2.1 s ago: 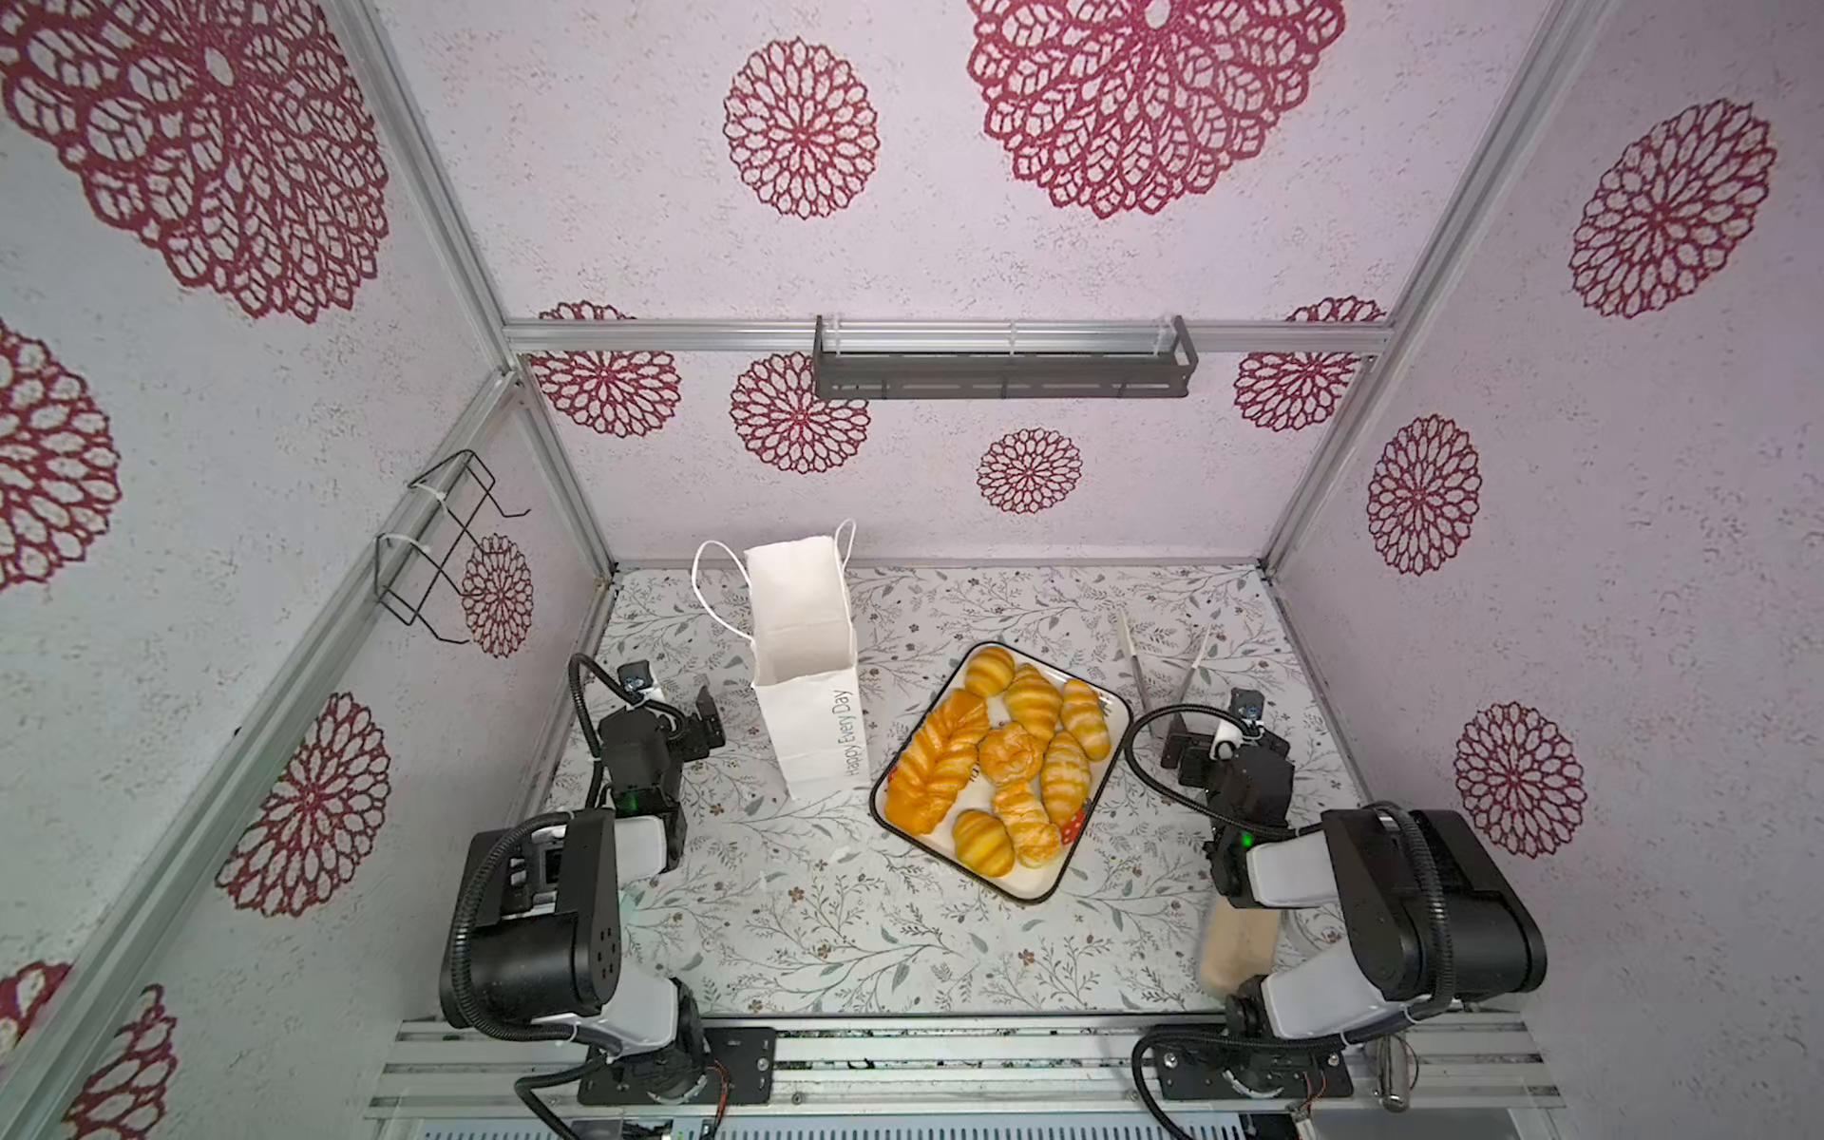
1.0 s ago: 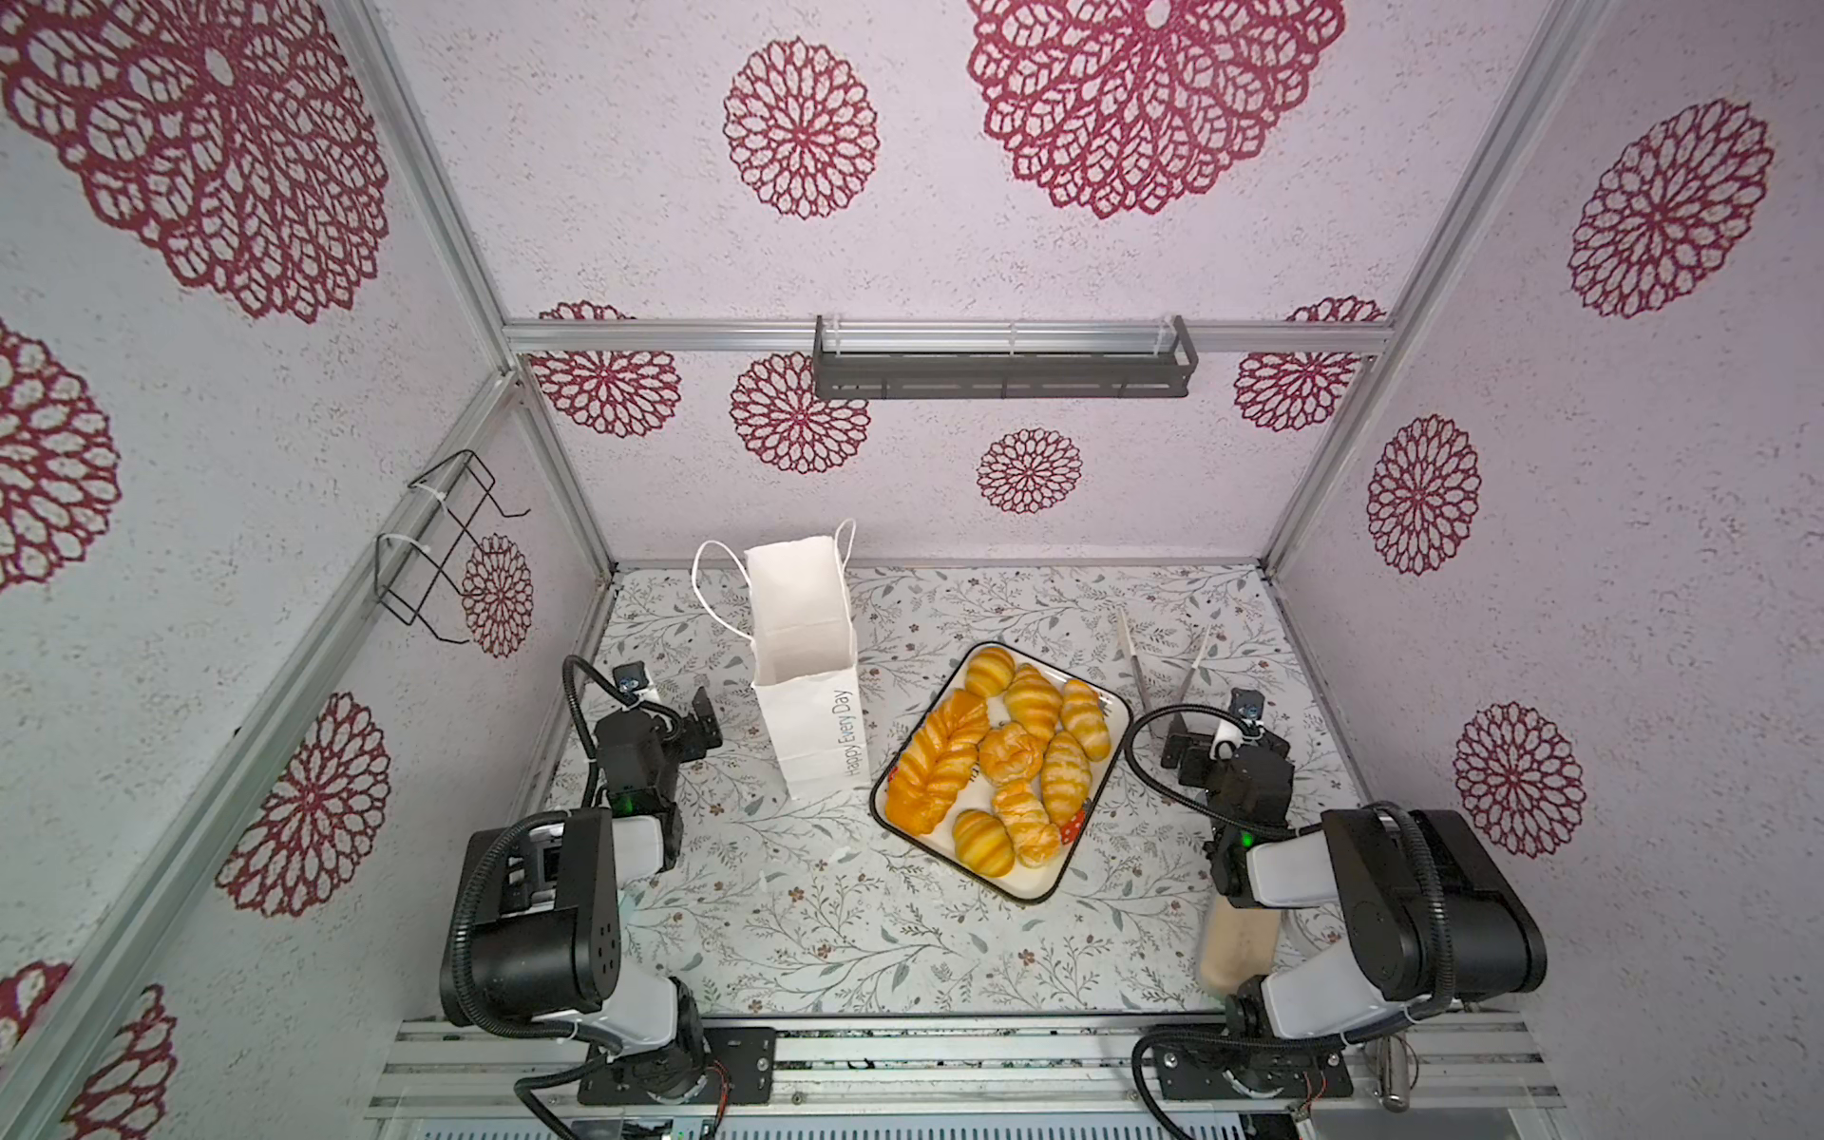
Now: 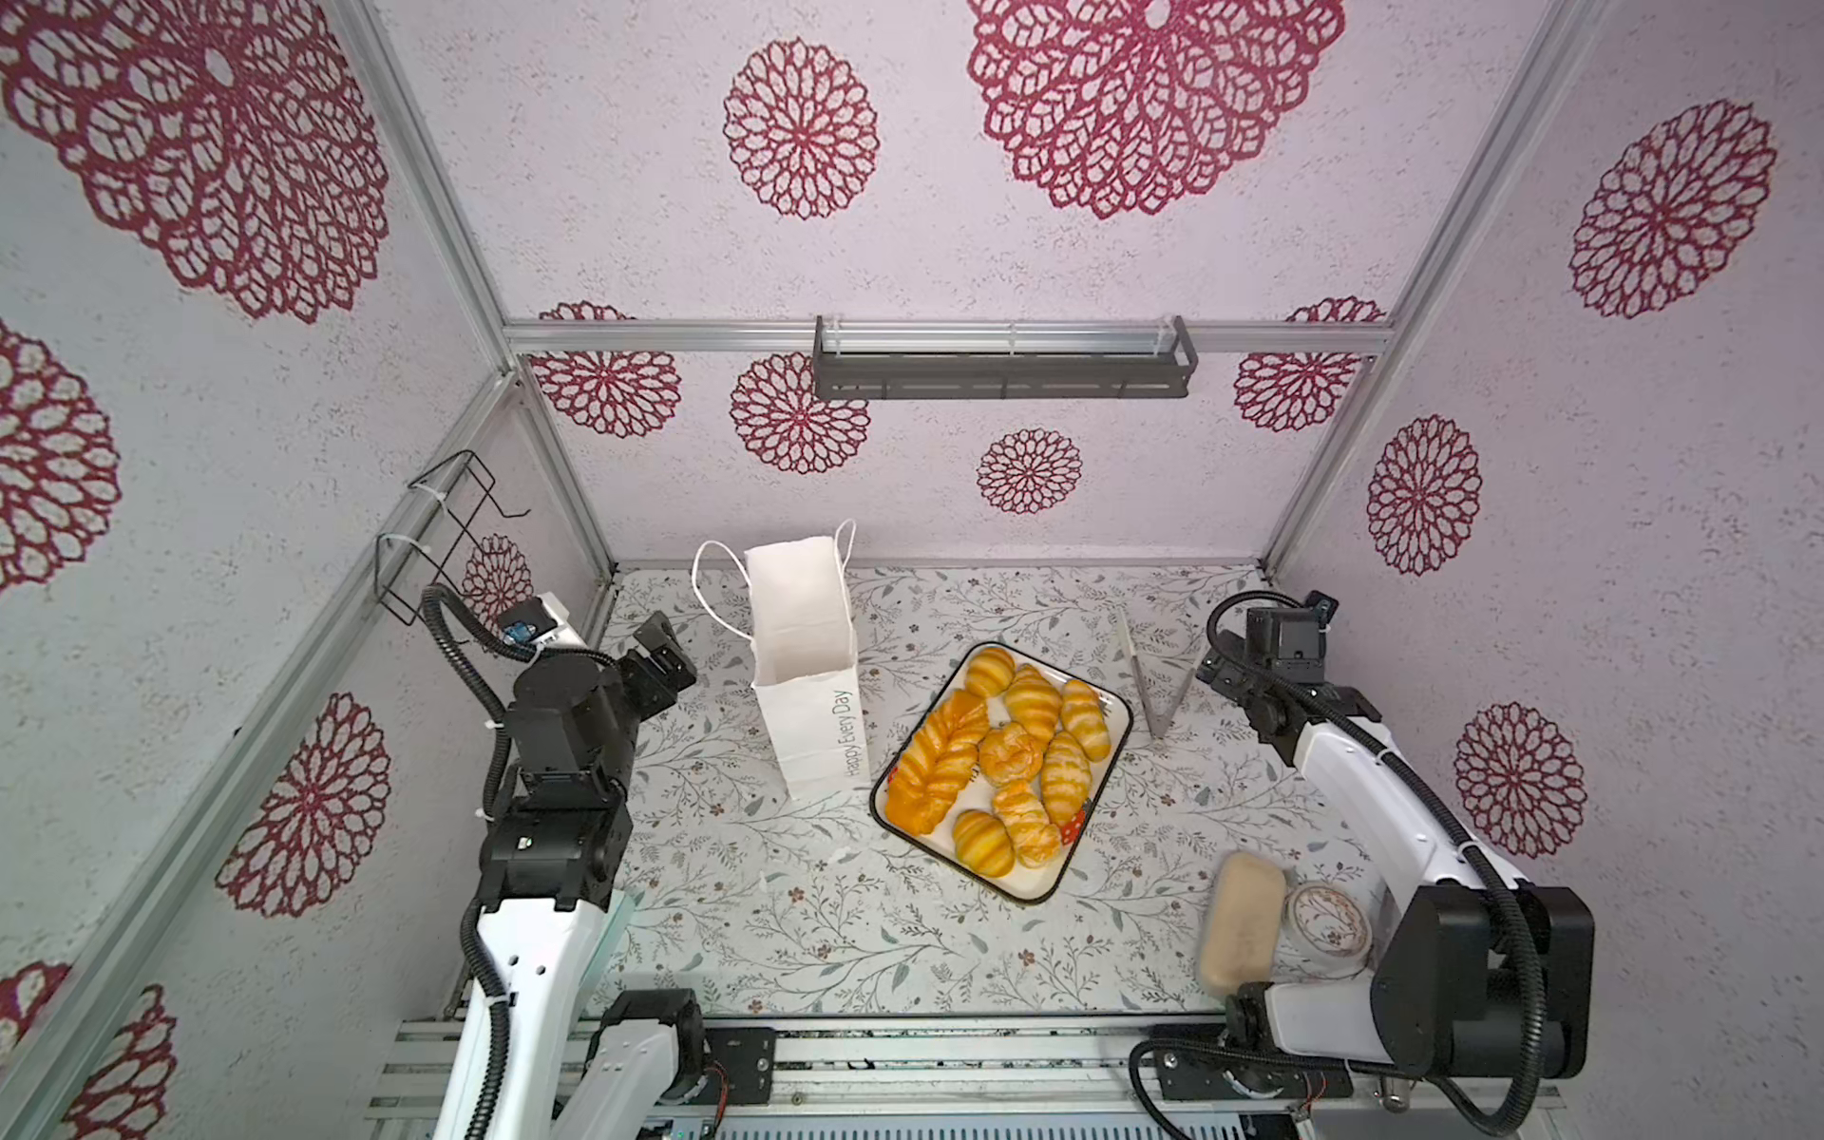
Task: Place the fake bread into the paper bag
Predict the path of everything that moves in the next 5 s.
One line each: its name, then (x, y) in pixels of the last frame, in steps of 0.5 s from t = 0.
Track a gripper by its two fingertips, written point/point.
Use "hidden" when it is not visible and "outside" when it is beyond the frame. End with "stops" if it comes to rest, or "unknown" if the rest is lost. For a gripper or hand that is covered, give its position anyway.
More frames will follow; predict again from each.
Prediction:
robot's left gripper: (583, 662)/(658, 618) (632, 616)/(694, 580) (680, 601)/(715, 578) (703, 602)/(715, 593) (712, 610)/(714, 608) (718, 634)/(720, 632) (713, 617)/(715, 615) stops
robot's right gripper: (1225, 655)/(1297, 693) (1181, 658)/(1252, 689) (1157, 676)/(1227, 703) (1146, 675)/(1214, 698) (1134, 692)/(1200, 709) (1133, 686)/(1198, 703) (1129, 688)/(1193, 704) (1127, 687)/(1188, 703) (1132, 689)/(1185, 703) (1141, 684)/(1189, 696) (1156, 671)/(1193, 680)

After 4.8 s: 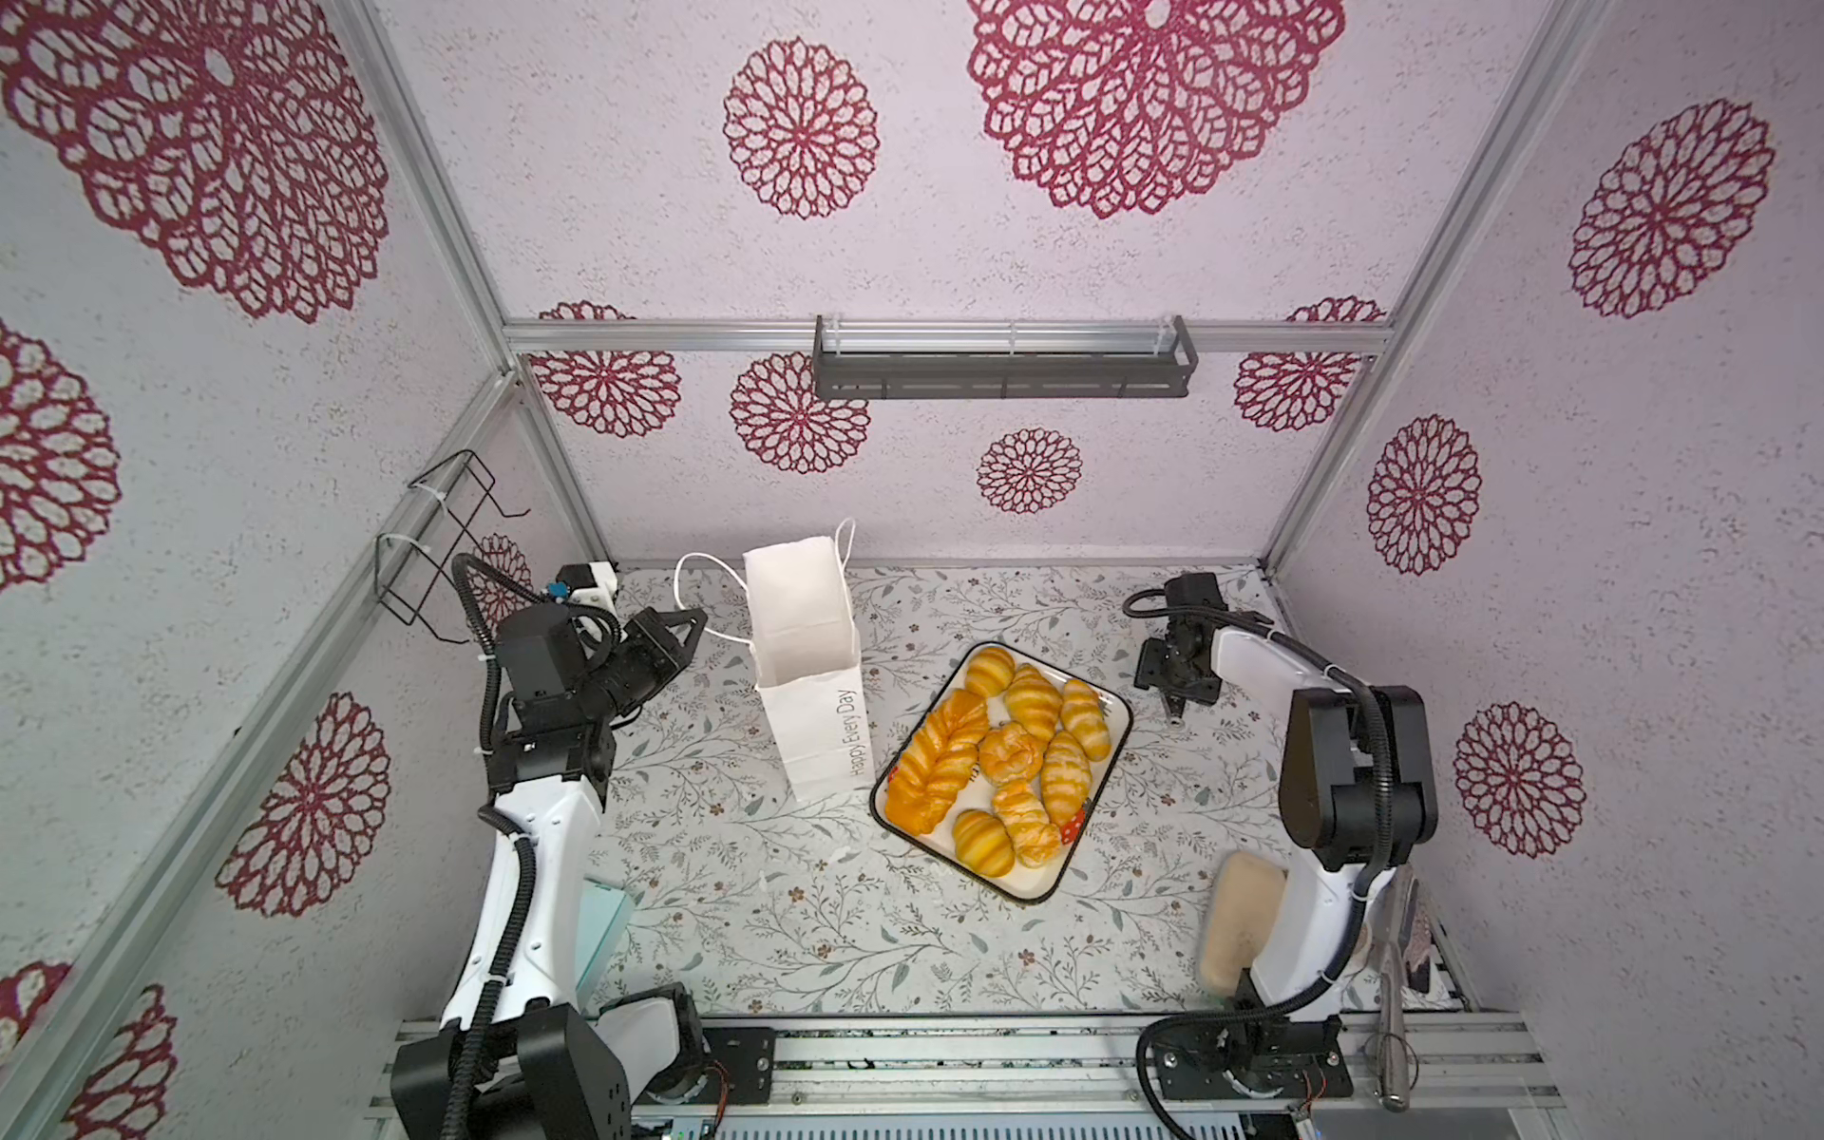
tongs with white slotted tips: (1174, 653) (1172, 651) (1149, 678) (1128, 721) (1123, 741) (1119, 746) (1117, 749) (1118, 746) (1120, 742) (1126, 719) (1123, 690)
small oval bread roll: (1083, 718) (1083, 718) (1083, 718) (1083, 718) (1083, 718) (1085, 718) (1090, 716) (1089, 713) (1086, 710) (1089, 676) (1082, 635)
robot's right gripper: (1147, 678)/(1190, 689) (1157, 669)/(1194, 679) (1124, 695)/(1163, 700) (1106, 749)/(1146, 751) (1108, 766)/(1149, 768) (1102, 771)/(1143, 772) (1100, 778)/(1140, 779) (1108, 776)/(1135, 776) (1118, 767)/(1139, 766) (1123, 752)/(1141, 752) (1113, 714)/(1129, 714)

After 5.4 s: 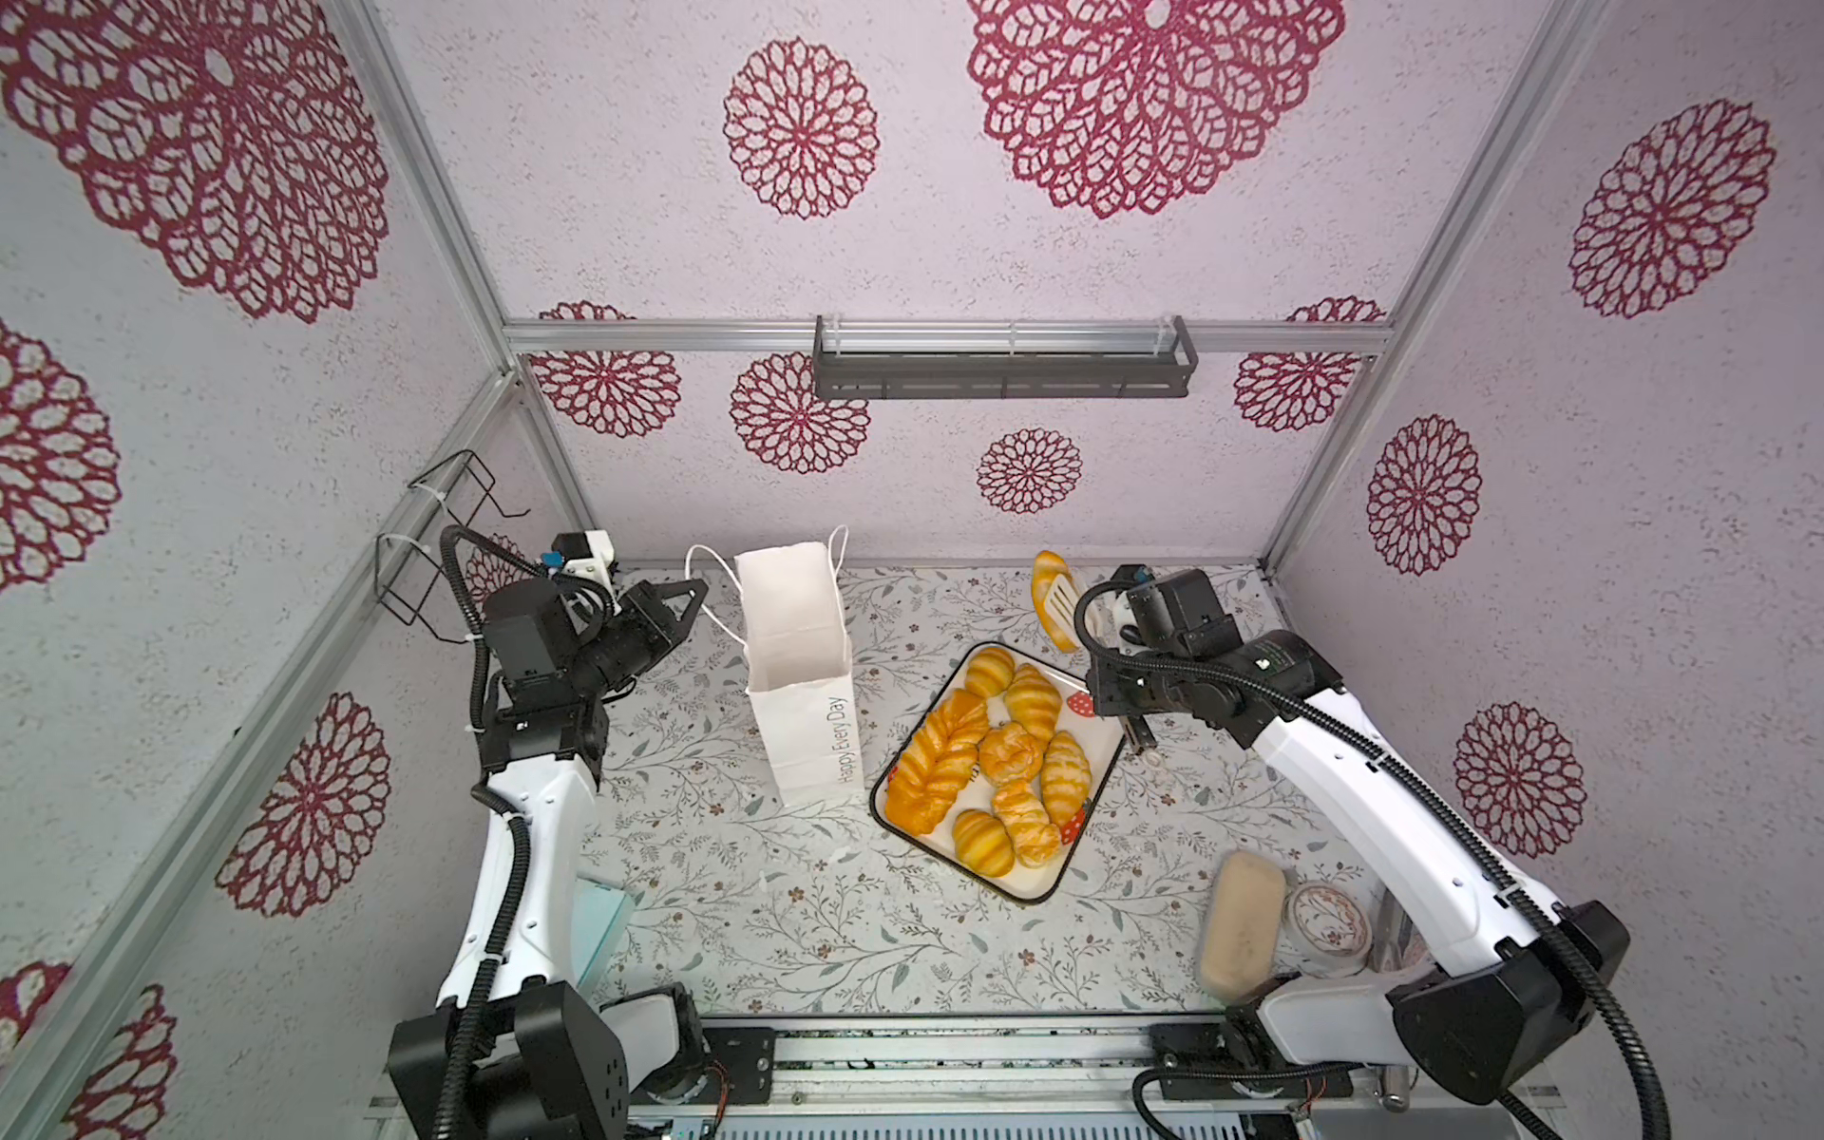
tongs with white slotted tips: (1100, 661) (1041, 624) (987, 592) (932, 620) (878, 653) (889, 637) (896, 623) (887, 616) (884, 614) (882, 604) (876, 594)
small oval bread roll: (1057, 601) (980, 559) (916, 524) (856, 557) (795, 596) (813, 585) (824, 576) (813, 572) (814, 606) (814, 657) hidden
robot's left gripper: (701, 587)/(702, 585) (700, 606)/(702, 604) (701, 621)/(703, 619) (701, 622)/(703, 620) (697, 624)/(699, 623) (687, 624)/(688, 622) (686, 621)/(688, 619) (694, 620)/(695, 618) stops
robot's right gripper: (1088, 682)/(1105, 681) (1028, 647)/(1045, 644) (975, 624)/(992, 618) (892, 627)/(908, 619) (868, 676)/(883, 668) (892, 660)/(906, 654) (886, 639)/(899, 634) (877, 649)/(898, 640) (868, 633)/(896, 619) (867, 635)/(897, 620) (854, 626)/(884, 610)

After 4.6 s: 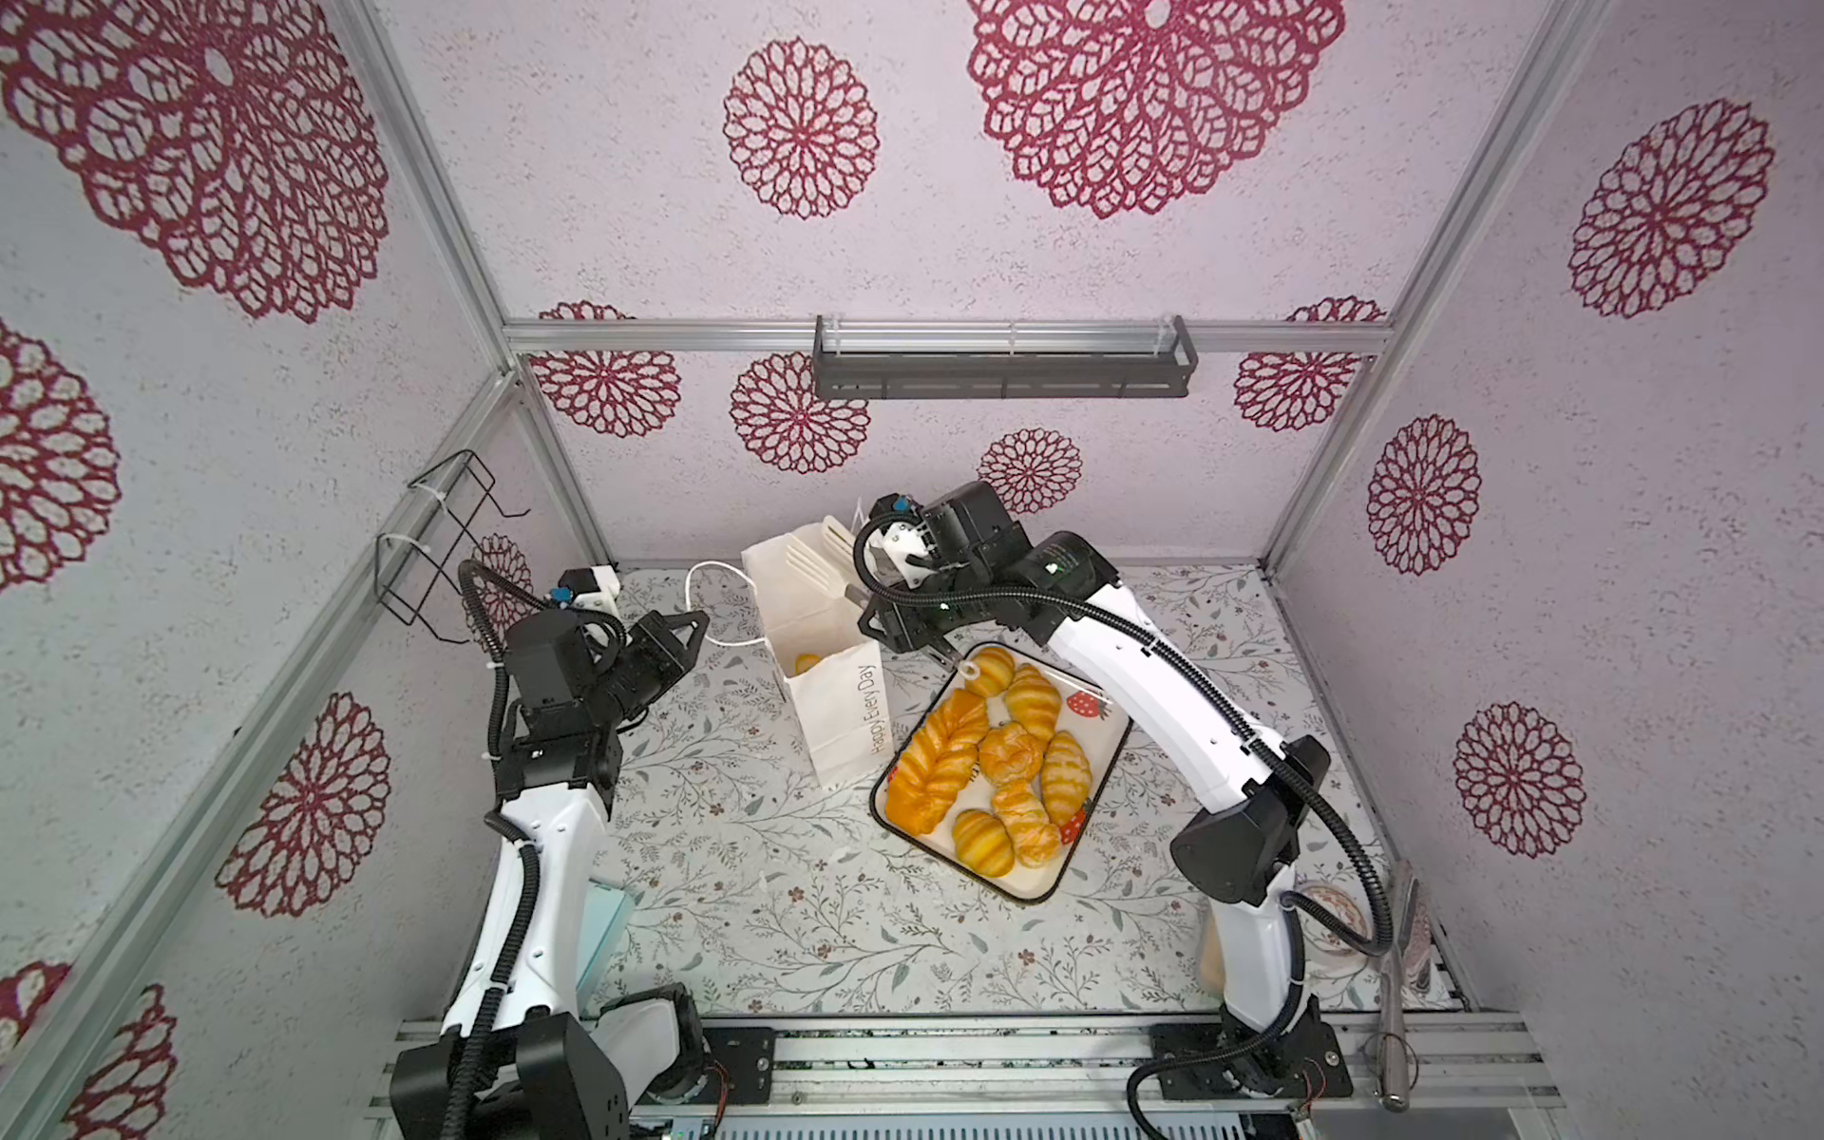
tongs with white slotted tips: (881, 598) (878, 592) (927, 573) (1006, 600) (1066, 659) (1092, 714) (1109, 762) (1107, 788) (1099, 796) stops
robot's right gripper: (863, 626)/(892, 611) (853, 628)/(883, 611) (899, 592)/(934, 574) (993, 626)/(1030, 616) (1051, 684)/(1089, 679) (1074, 745)/(1113, 744) (1093, 796)/(1134, 800) (1090, 817)/(1133, 822) (1085, 828)/(1131, 834) stops

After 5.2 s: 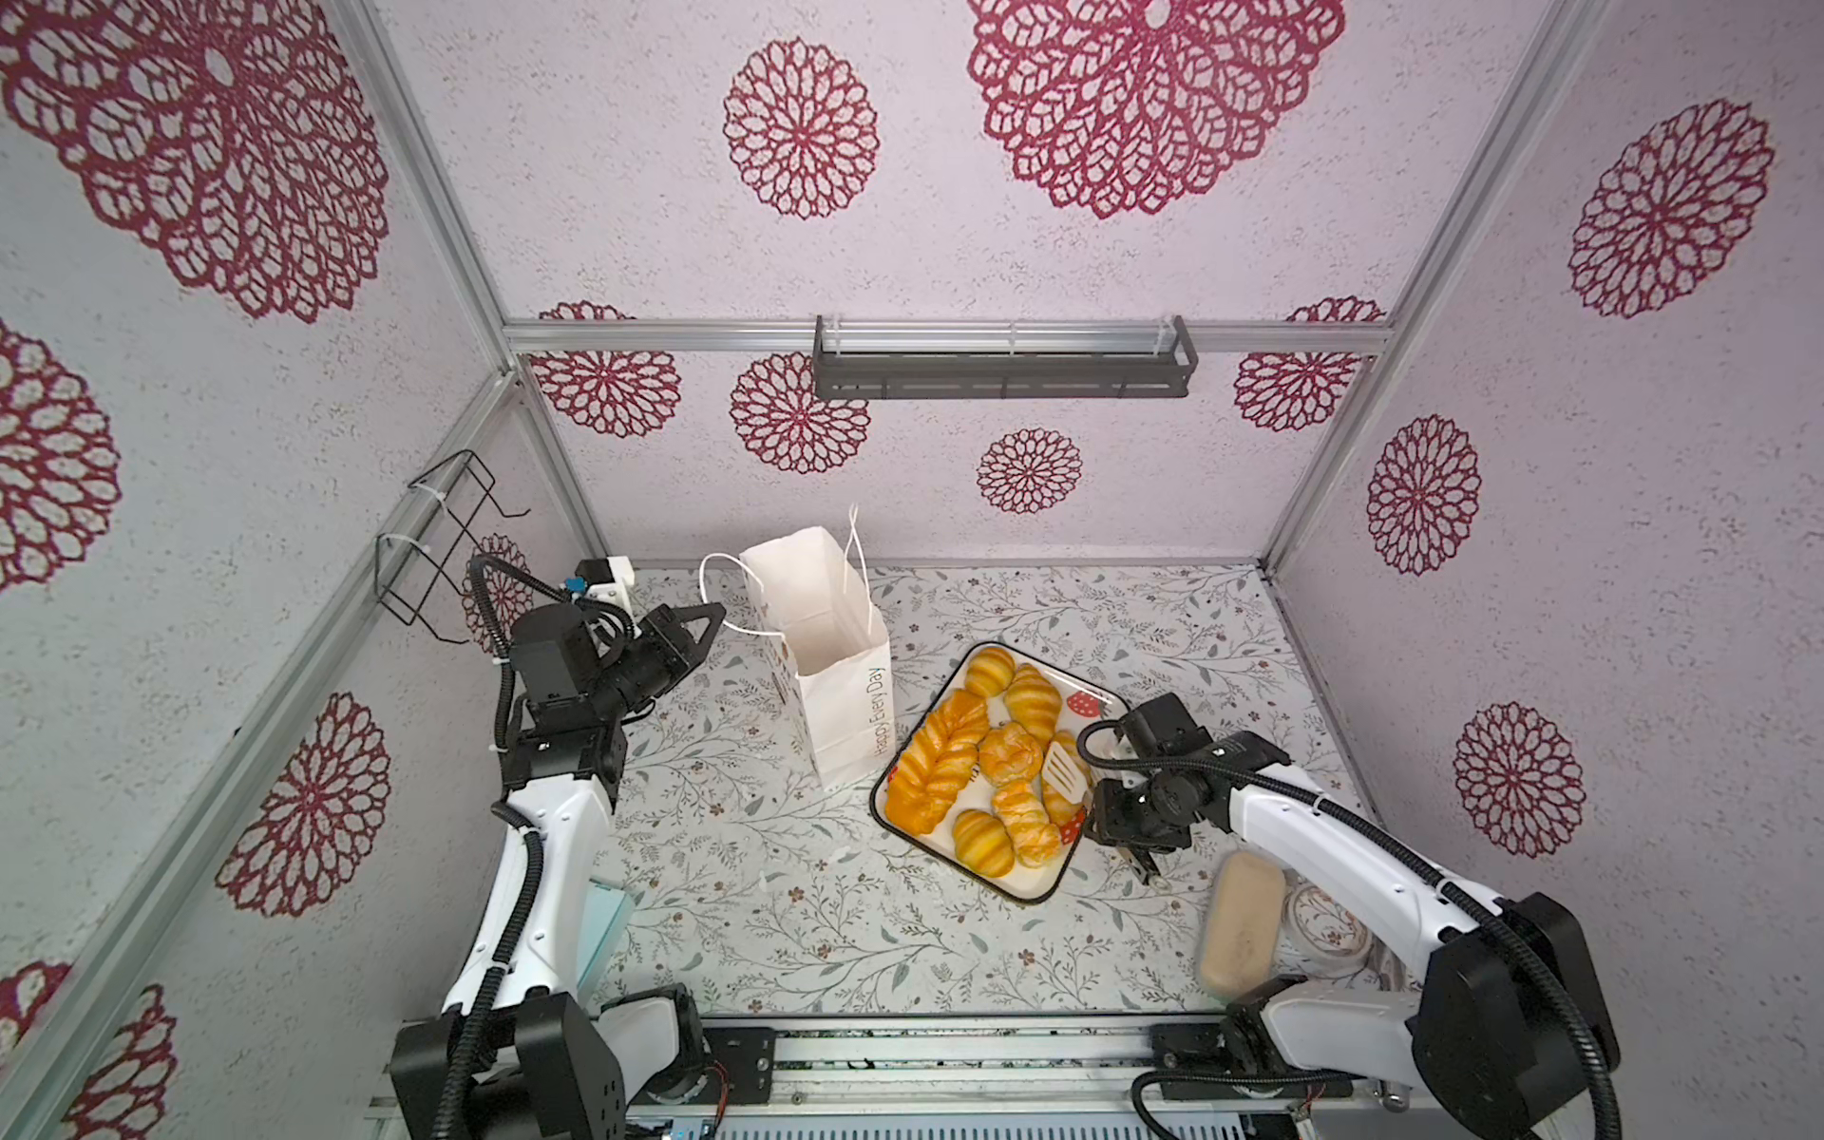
tongs with white slotted tips: (1097, 804) (1109, 780) (1111, 736) (1096, 693) (1052, 660) (993, 637) (942, 634) (893, 641) (886, 647) (894, 650) (897, 632)
long striped croissant: (1063, 781) (1072, 750) (1072, 693) (1049, 637) (992, 595) (919, 571) (856, 565) (804, 583) (809, 595) (820, 601) hidden
robot's right gripper: (1087, 833)/(1119, 837) (1105, 810)/(1130, 815) (1102, 755)/(1123, 760) (1087, 711)/(1107, 715) (1041, 689)/(1059, 688) (979, 665)/(997, 660) (919, 659)/(936, 652) (873, 666)/(890, 658) (876, 670)/(896, 662) (880, 675)/(908, 665) (875, 653)/(909, 641)

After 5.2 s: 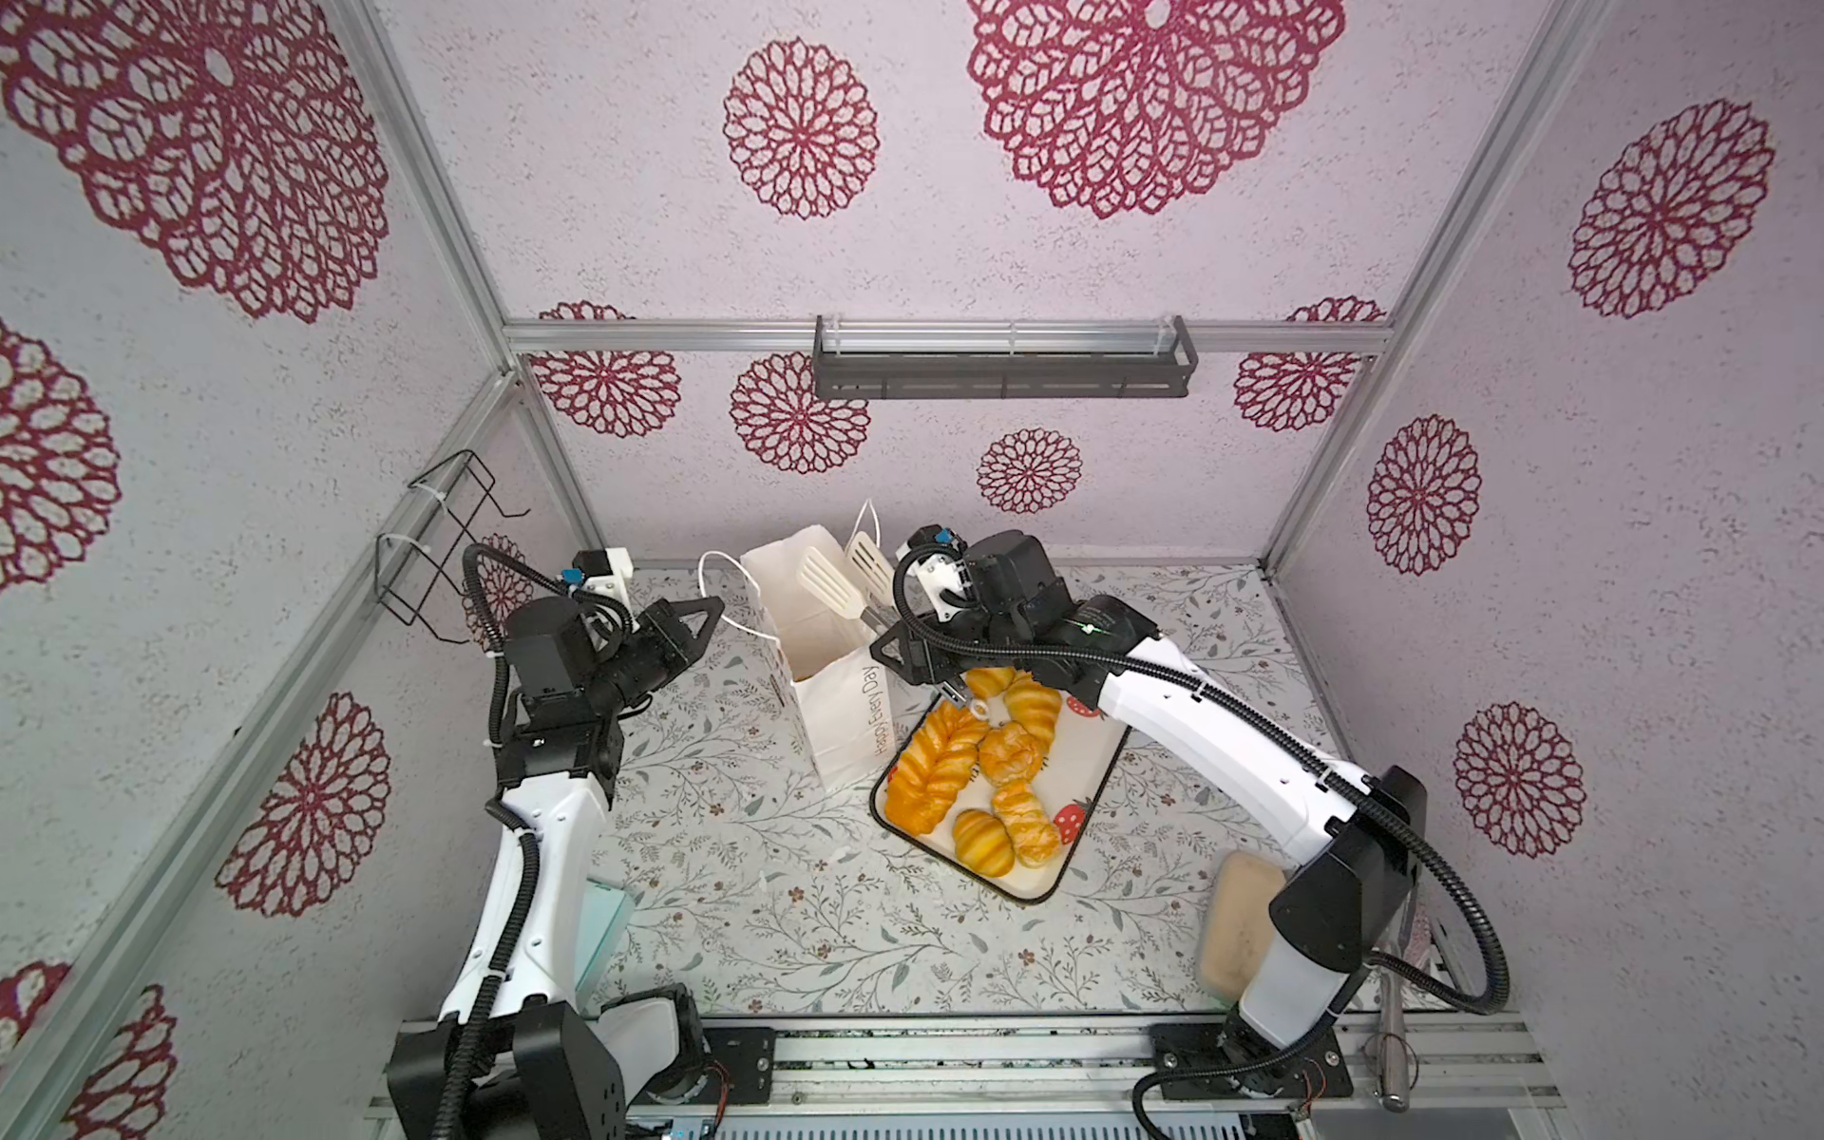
tongs with white slotted tips: (898, 624) (895, 613) (927, 594) (999, 607) (1064, 634) (1078, 679) (1080, 706) (1079, 719) (1069, 727) (1060, 726) (1054, 724)
robot's right gripper: (874, 650)/(907, 638) (875, 641)/(906, 628) (903, 621)/(936, 607) (997, 623)/(1033, 618) (1043, 651)/(1079, 652) (1057, 700)/(1092, 705) (1063, 727)/(1100, 733) (1062, 741)/(1101, 749) (1054, 747)/(1097, 755) (1045, 755)/(1085, 763) (1043, 747)/(1078, 755)

